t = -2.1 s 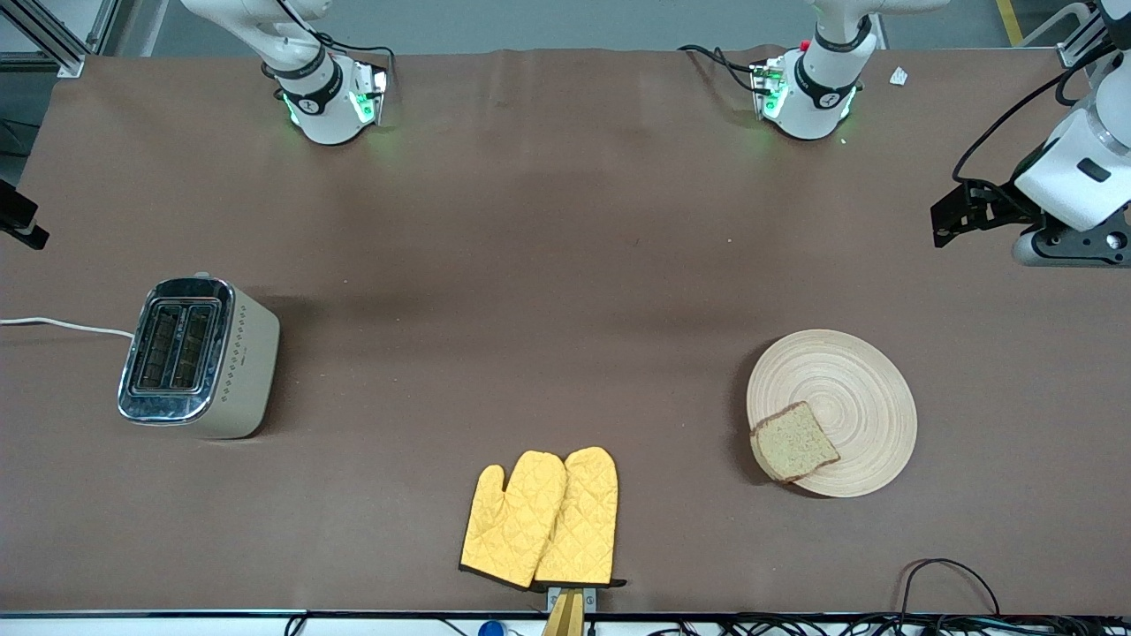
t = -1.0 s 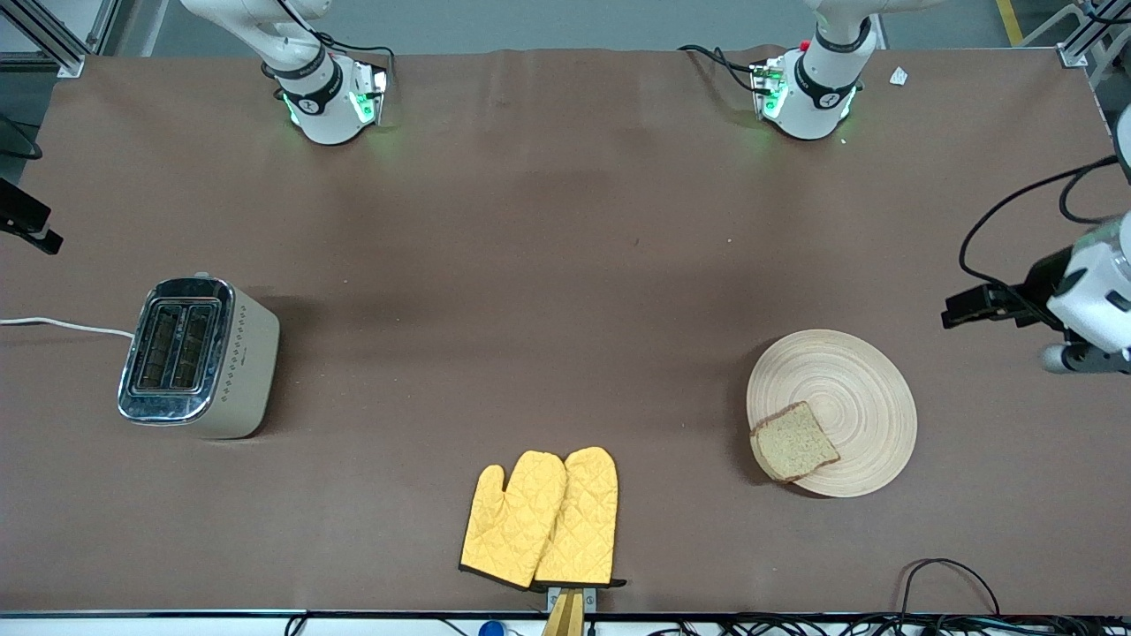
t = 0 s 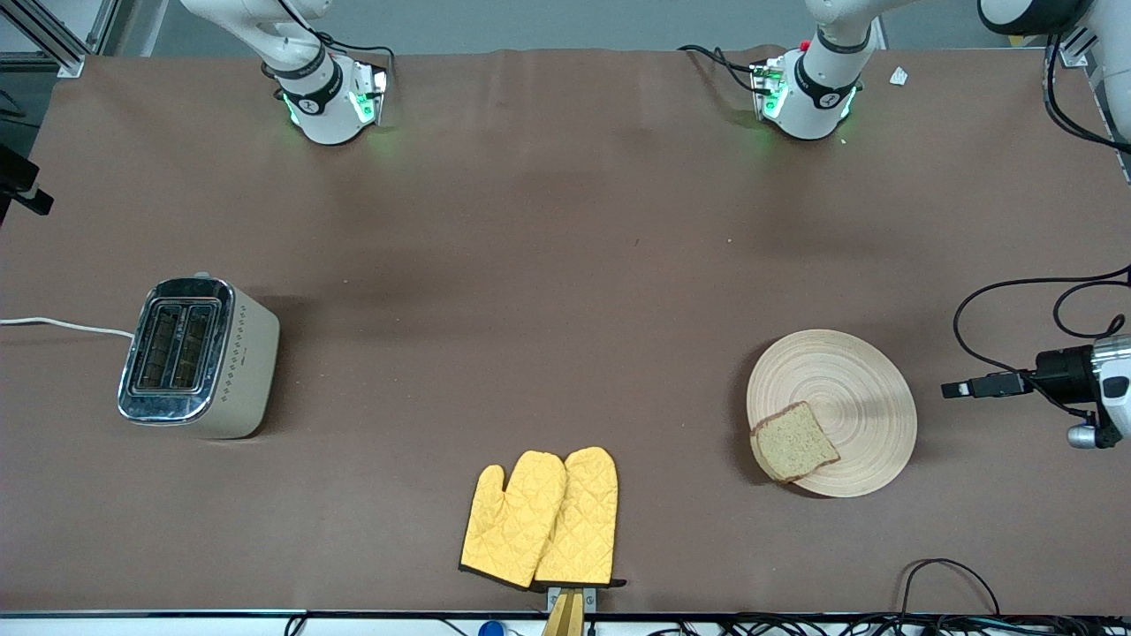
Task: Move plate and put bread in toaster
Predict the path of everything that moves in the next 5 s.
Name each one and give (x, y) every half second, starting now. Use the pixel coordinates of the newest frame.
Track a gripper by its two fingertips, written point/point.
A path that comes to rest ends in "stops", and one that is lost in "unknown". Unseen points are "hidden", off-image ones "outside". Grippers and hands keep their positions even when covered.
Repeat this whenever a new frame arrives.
round wooden plate: (832, 412) (832, 412) (832, 412) (832, 412) (832, 412) (832, 412) (832, 412) (828, 411) (772, 387) (692, 366) (612, 344)
slice of bread: (794, 442) (794, 442) (794, 442) (794, 442) (794, 442) (794, 442) (793, 442) (786, 440) (723, 406) (640, 381) (558, 356)
robot's left gripper: (945, 392)/(965, 388) (914, 402)/(925, 400) (905, 410)/(914, 408) (916, 413)/(925, 412) (907, 413)/(917, 413) (897, 411)/(903, 412) (898, 411)/(899, 412) (896, 413)/(898, 414) (847, 402)/(847, 404) (758, 382)/(758, 384) (642, 352)/(644, 354)
robot's right gripper: outside/(48, 209) outside/(48, 209) outside/(52, 216) outside/(57, 205) outside/(57, 228) (39, 256)/(118, 248) (135, 262)/(199, 249) (187, 317)/(245, 307) (248, 340)/(300, 342) (292, 379)/(342, 383) (356, 375)/(404, 379)

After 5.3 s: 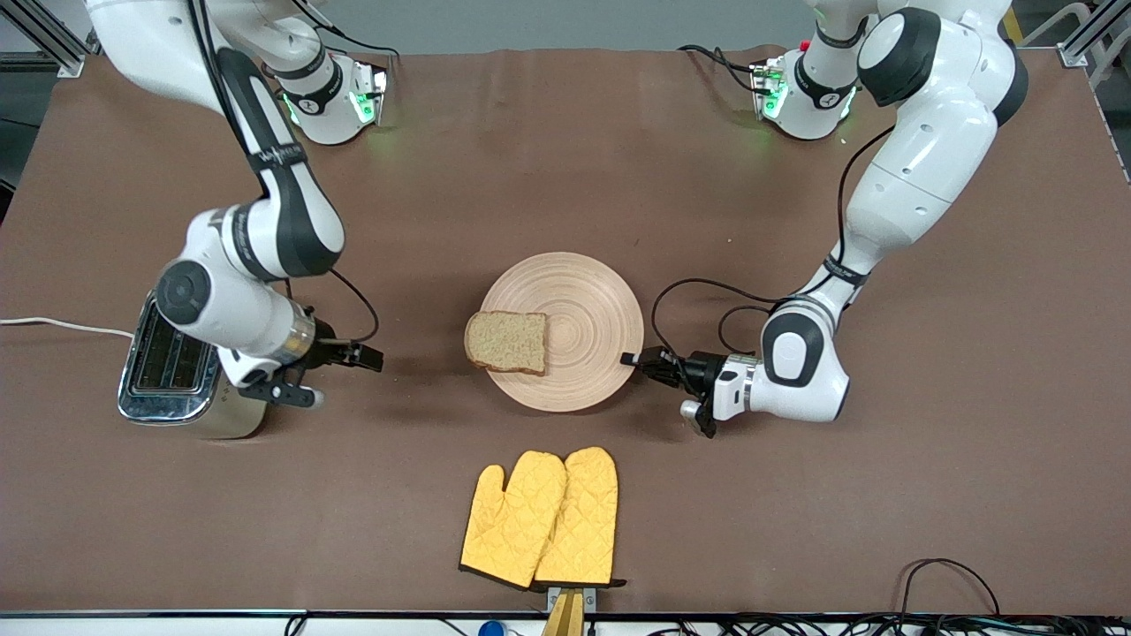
slice of bread: (507, 341) (496, 349) (495, 350) (496, 350) (497, 350) (498, 351) (500, 352) (450, 342) (340, 336) (260, 346) hidden
robot's left gripper: (622, 356)/(623, 358) (604, 359)/(606, 362) (636, 387)/(650, 399) (765, 421)/(786, 430) (861, 391)/(895, 396) (920, 330)/(979, 338) (960, 275)/(1040, 278) (958, 224)/(1037, 223) (959, 225)/(1037, 225) (953, 222)/(1031, 223) (941, 224)/(1018, 226)
robot's right gripper: (332, 360)/(378, 367) (361, 344)/(405, 347) (395, 334)/(437, 337) (436, 348)/(468, 351) (443, 359)/(470, 361) (455, 359)/(472, 360) (462, 361)/(466, 361) (425, 348)/(429, 349) (301, 340)/(305, 341) (211, 321)/(216, 323) (146, 321)/(152, 323)

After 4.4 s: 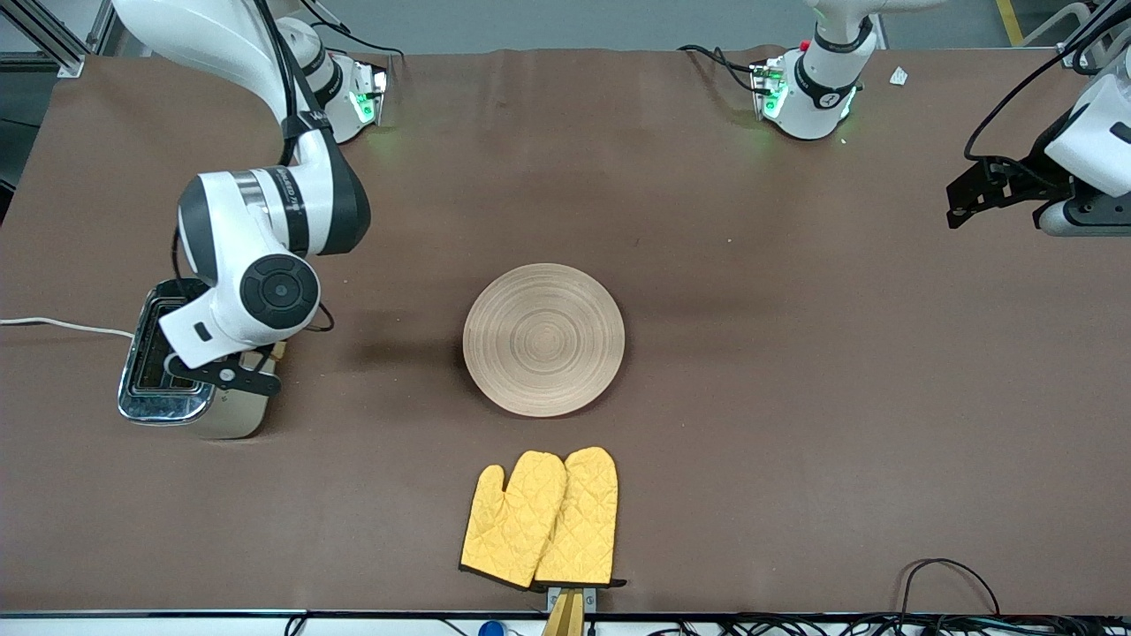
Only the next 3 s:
slice of bread: (260, 346) hidden hidden hidden hidden (180, 353) (180, 353)
robot's right gripper: (223, 323)/(228, 325) (148, 320)/(154, 322) (127, 337)/(133, 339) (122, 341)/(128, 342) (140, 345)/(151, 347) (113, 334)/(177, 351) (31, 314)/(105, 336)

